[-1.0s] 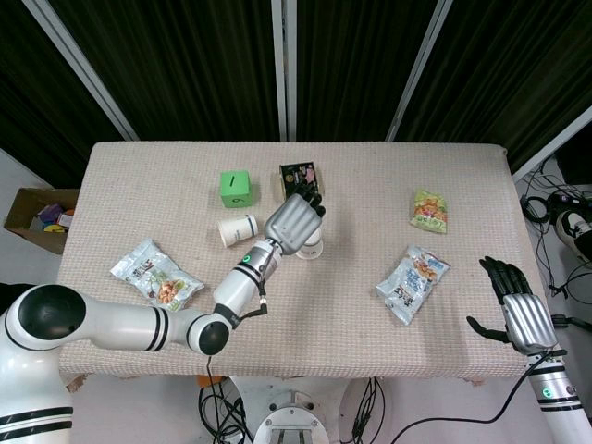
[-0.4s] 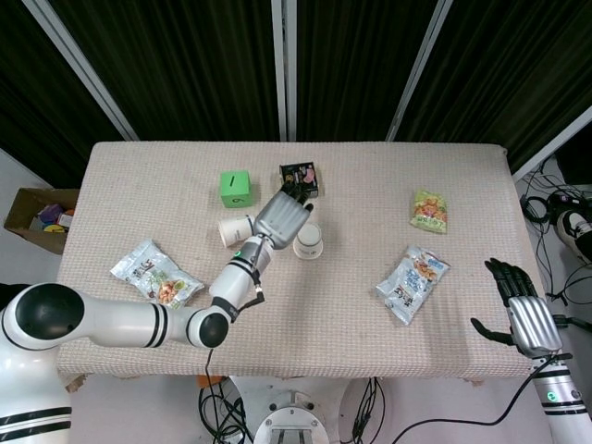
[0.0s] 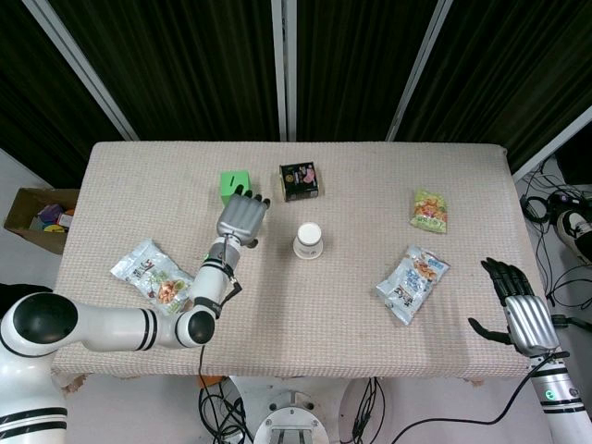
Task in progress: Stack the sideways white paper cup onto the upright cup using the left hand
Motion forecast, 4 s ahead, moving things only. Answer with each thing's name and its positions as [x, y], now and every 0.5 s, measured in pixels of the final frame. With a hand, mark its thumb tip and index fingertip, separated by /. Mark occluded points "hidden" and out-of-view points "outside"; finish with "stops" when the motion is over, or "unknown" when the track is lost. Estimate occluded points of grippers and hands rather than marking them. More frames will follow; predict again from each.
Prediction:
white paper cup: hidden [238, 230] [238, 230] [248, 212] [296, 215] [319, 219] [315, 220] [313, 228] [310, 236]
left robot hand: [255, 241]/[268, 201] [248, 242]/[255, 201] [245, 240]/[250, 206] [254, 225]/[256, 192] [302, 226]/[302, 191] [327, 228]/[325, 195] [321, 229]/[320, 197] [317, 238]/[318, 202] [286, 234]/[290, 195]

